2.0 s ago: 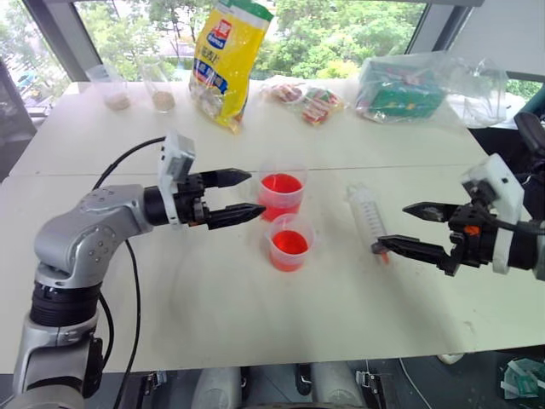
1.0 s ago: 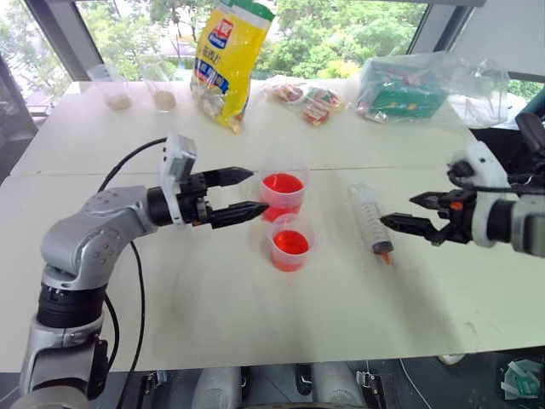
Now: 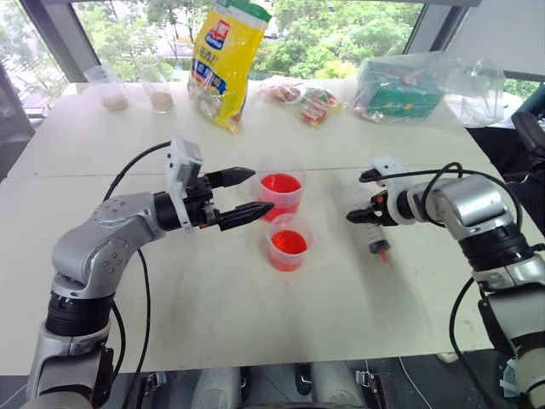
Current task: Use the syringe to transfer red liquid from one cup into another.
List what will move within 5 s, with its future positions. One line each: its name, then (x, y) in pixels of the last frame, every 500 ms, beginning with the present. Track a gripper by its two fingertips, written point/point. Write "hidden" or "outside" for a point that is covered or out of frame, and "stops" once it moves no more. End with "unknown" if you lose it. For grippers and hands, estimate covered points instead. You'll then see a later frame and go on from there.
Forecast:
clear plastic syringe: (370, 219) (377, 215) (341, 78) (285, 120) (276, 161) (277, 165) (276, 167) (274, 167) (275, 164) stops
left gripper: (275, 204)/(256, 172) (270, 194)/(252, 162) (264, 161)/(245, 132) (256, 151)/(237, 120) (275, 149)/(255, 118) (285, 158)/(266, 128) (286, 152)/(270, 129) (278, 134)/(275, 131) (279, 129)/(276, 125) (278, 122)/(275, 118) (278, 116)/(275, 112)
right gripper: (346, 216)/(370, 200) (353, 212)/(371, 200) (318, 63)/(357, 56) (265, 112)/(296, 107) (261, 158)/(286, 143) (262, 164)/(286, 148) (261, 165)/(285, 149) (257, 164)/(283, 150) (258, 161)/(284, 148) stops

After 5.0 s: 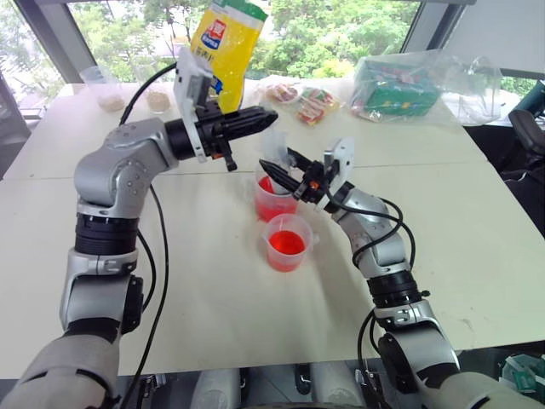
clear plastic syringe: (275, 159) (280, 140) (284, 120) (289, 129) (277, 178) (277, 180) (282, 178) (281, 176) (279, 178) (280, 176) (292, 160)
left gripper: (278, 116)/(275, 112) (265, 126)/(252, 110) (251, 136)/(228, 108) (249, 128)/(228, 100) (254, 126)/(237, 97) (264, 124)/(250, 94) (283, 119)/(280, 115) (280, 115)/(278, 112) (280, 117)/(277, 113) (277, 119)/(273, 113) (265, 127)/(255, 112)
right gripper: (259, 159)/(285, 147) (262, 140)/(291, 129) (265, 121)/(296, 111) (266, 138)/(303, 126) (257, 182)/(288, 166) (256, 185)/(287, 168) (263, 182)/(293, 166) (261, 177)/(291, 162) (258, 173)/(289, 159) (259, 166)/(291, 155) (271, 151)/(304, 142)

